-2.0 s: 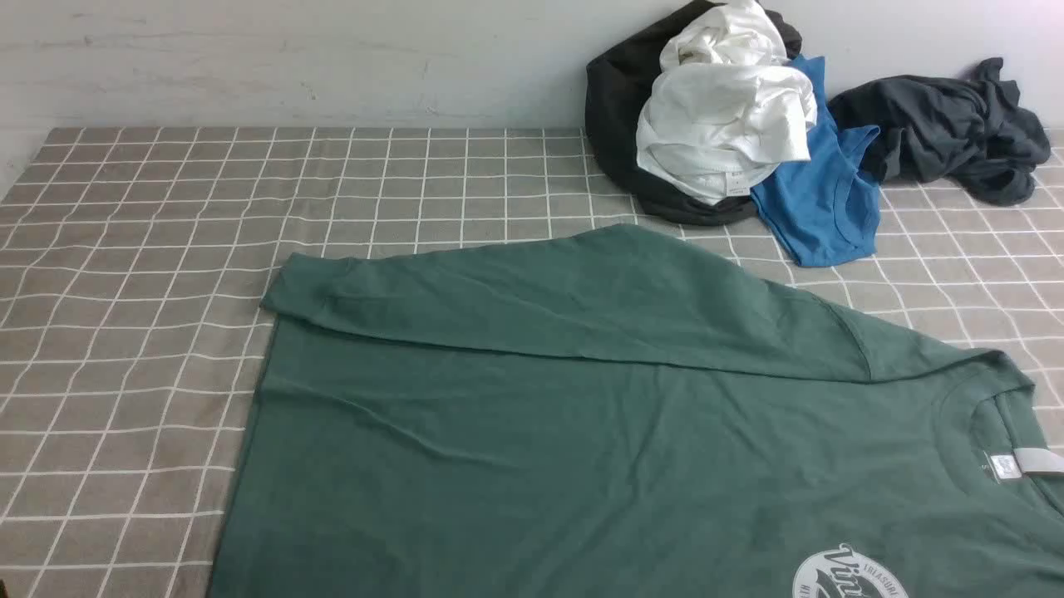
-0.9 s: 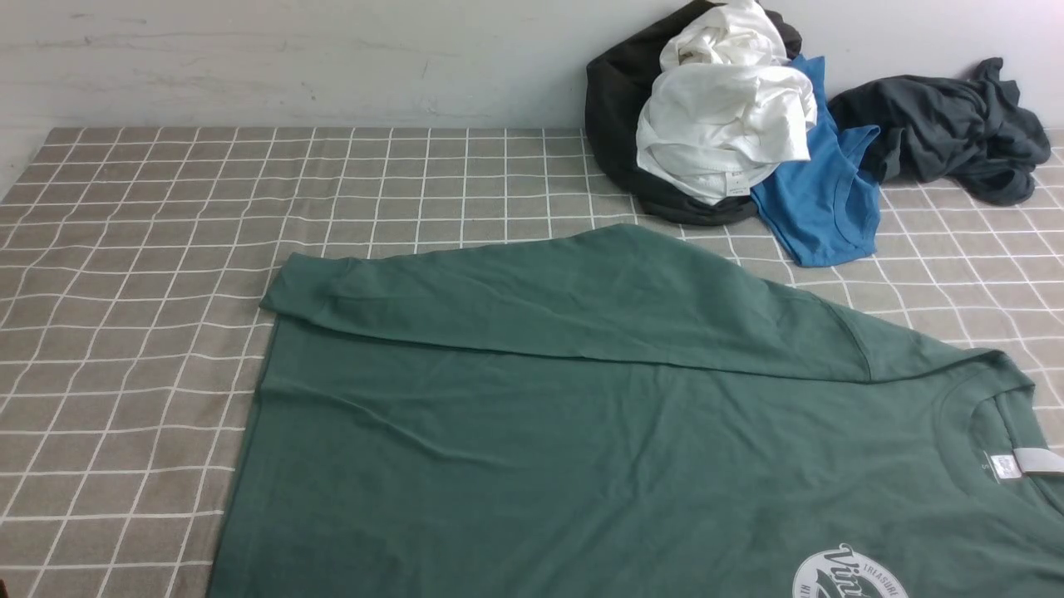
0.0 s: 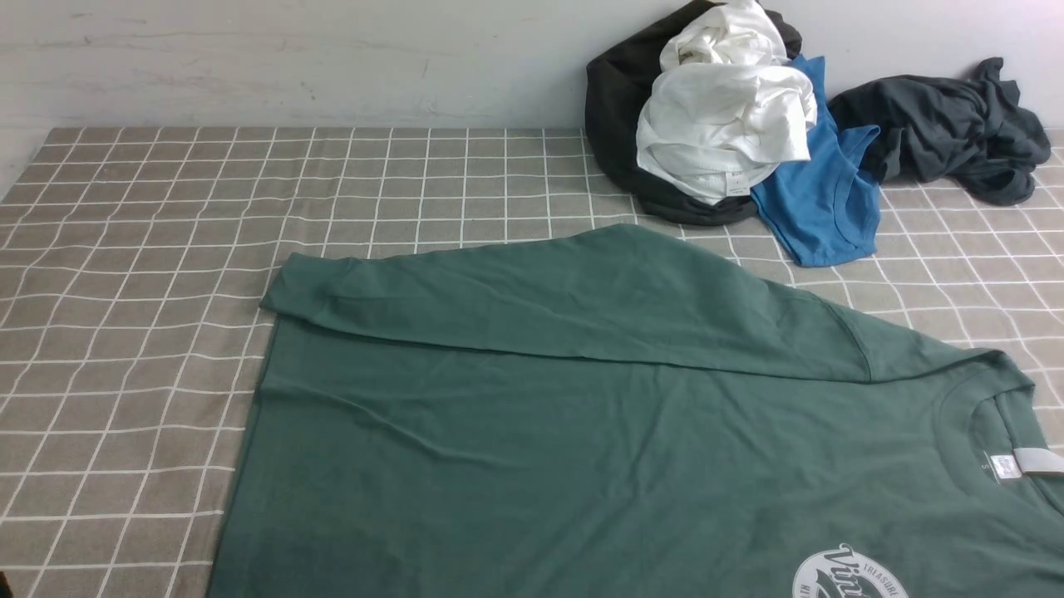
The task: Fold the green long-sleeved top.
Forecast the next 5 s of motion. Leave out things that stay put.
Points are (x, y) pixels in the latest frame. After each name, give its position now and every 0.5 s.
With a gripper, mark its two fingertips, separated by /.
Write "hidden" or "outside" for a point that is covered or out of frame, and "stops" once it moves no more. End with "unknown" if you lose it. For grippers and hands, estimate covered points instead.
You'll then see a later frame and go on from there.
robot's left gripper: outside (31, 532)/(31, 532) outside (86, 580)/(88, 581) outside outside outside outside (257, 435)/(259, 436) (304, 405)/(307, 407) (259, 323)/(315, 345)
robot's right gripper: outside outside outside (1053, 366)/(1053, 366) (900, 515)/(900, 515) (896, 499)/(896, 499) (896, 498)/(896, 498) (896, 498)/(896, 498) (899, 488)/(899, 488) (912, 490)/(912, 490) (930, 457)/(930, 457)

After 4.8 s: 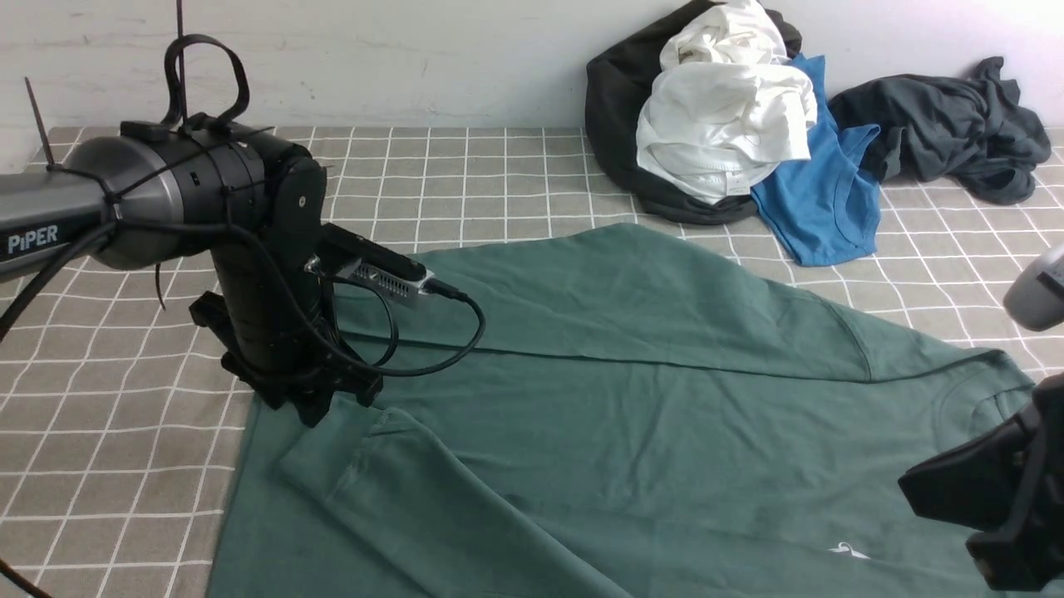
robot's left gripper: (287, 403)/(314, 418) (213, 252)/(276, 263) (238, 300)/(294, 300) (272, 300)/(292, 300) (259, 262)/(263, 262) (258, 426)/(262, 425) (238, 596)/outside outside outside outside outside
robot's right gripper: (915, 490)/(915, 490) (956, 427)/(956, 427) (950, 455)/(950, 455) (950, 455)/(950, 455) (948, 449)/(948, 449) (956, 453)/(956, 453) (954, 530)/(954, 530) (947, 547)/(947, 547) (960, 543)/(960, 543) stops

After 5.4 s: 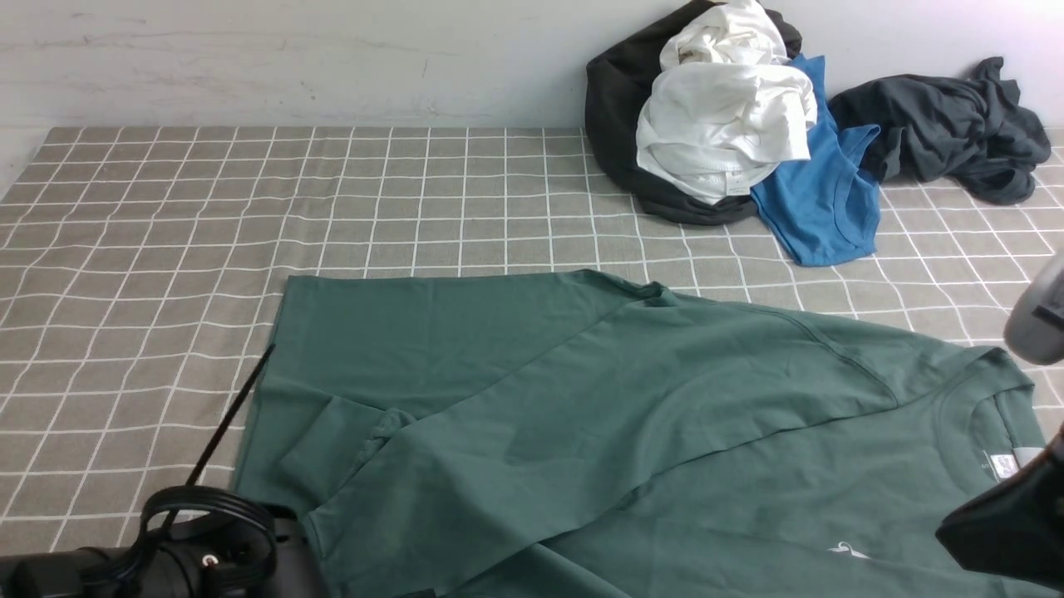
green long-sleeved top: (622, 452) (622, 451) (616, 445) (600, 433) (585, 421) (584, 400) (599, 376) (602, 369) (610, 374) stops
robot's left gripper: outside outside outside outside (246, 573)/(248, 576) (293, 292)/(295, 294) (343, 246)/(345, 248) (345, 243)/(355, 254) (295, 214)/(325, 232) (329, 251)/(344, 259) (328, 260)/(341, 267)
robot's right gripper: (960, 543)/(960, 543) outside/(955, 596) outside outside (951, 506)/(951, 503) (887, 345)/(887, 343) (859, 296)/(860, 295) (838, 297)/(843, 290) (824, 254)/(865, 232) (684, 346)/(705, 330) (753, 249)/(778, 247)

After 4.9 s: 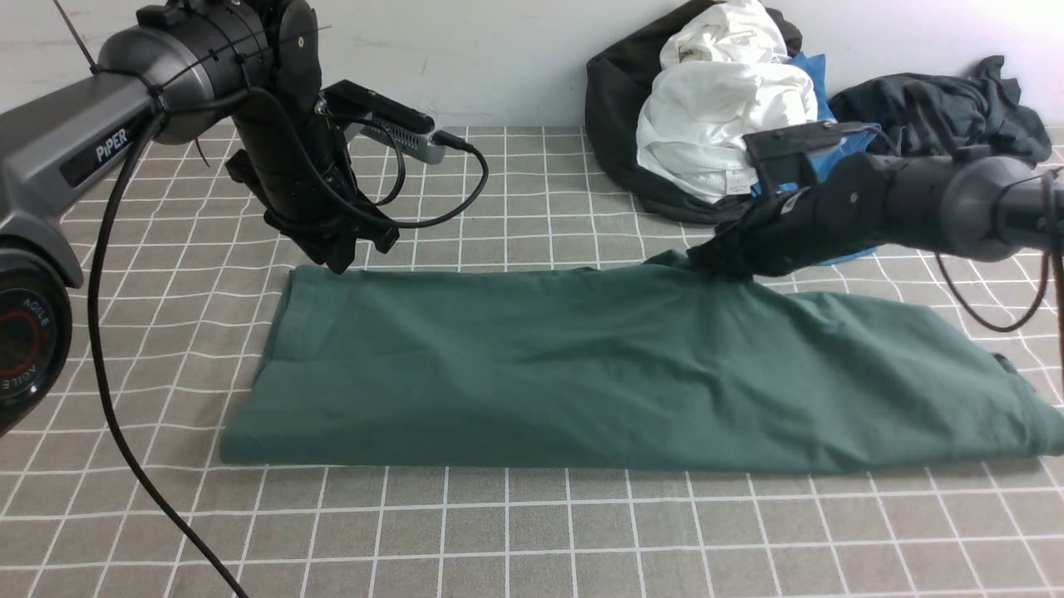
green long-sleeved top: (614, 372) (614, 372) (614, 372) (614, 372) (616, 372) (620, 372) (690, 349) (594, 364) (578, 377) stops
robot's left gripper: (329, 258)/(342, 265) (331, 275)/(341, 280) (308, 399)/(308, 399) (314, 457)/(314, 457) (314, 456)/(314, 456) (310, 438)/(310, 438) (249, 330)/(249, 330) (172, 326)/(173, 326) (145, 402)/(145, 402) (143, 441)/(143, 441) (142, 438)/(142, 438)
robot's right gripper: (714, 265)/(739, 259) (908, 207)/(938, 205) (1037, 380)/outside (975, 410)/(1051, 427) (988, 418)/(1023, 423) (1040, 396)/(1045, 396) (989, 112)/(994, 111) (513, 256)/(517, 254) (401, 319)/(442, 300) (437, 388)/(491, 359) (416, 417)/(465, 377)

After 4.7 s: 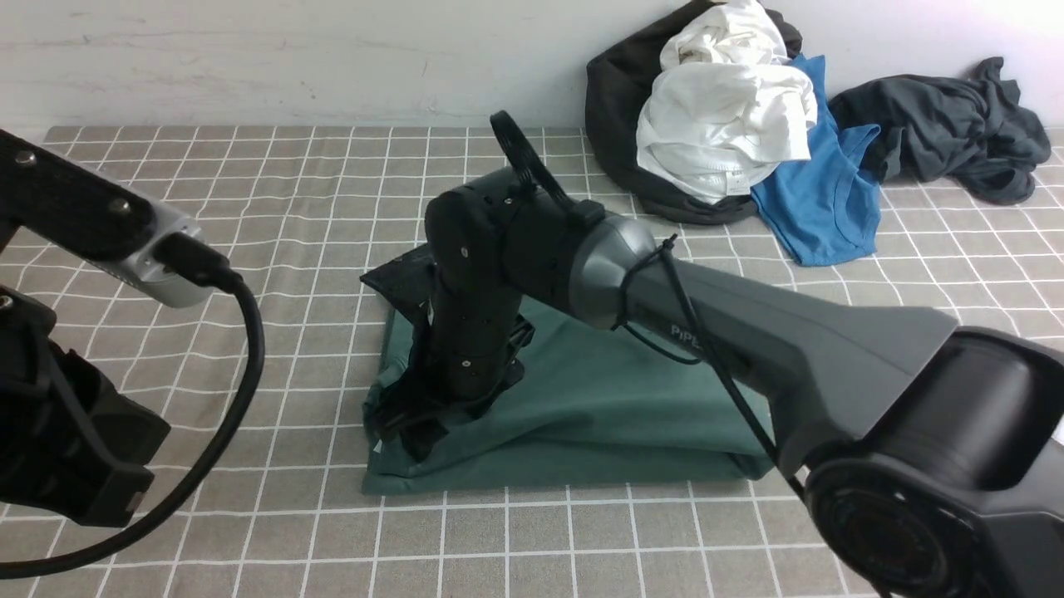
robot's left gripper: (143, 440)/(143, 440) (89, 427)/(90, 427) outside outside stops
robot's right gripper: (410, 458)/(459, 421) (416, 306)/(473, 267) (642, 319)/(677, 282) (882, 283)/(882, 283) (897, 367)/(897, 367) (925, 346)/(925, 346) outside outside outside stops

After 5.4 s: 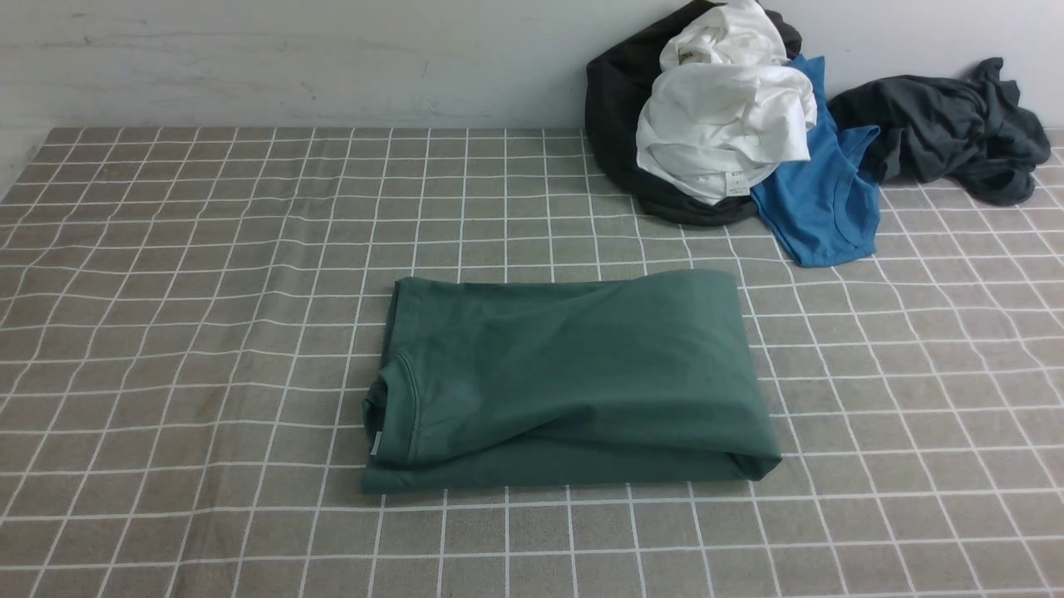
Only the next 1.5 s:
robot's left gripper: outside (2, 539)/(2, 539) (18, 596)/(18, 596) (18, 596)/(18, 596)

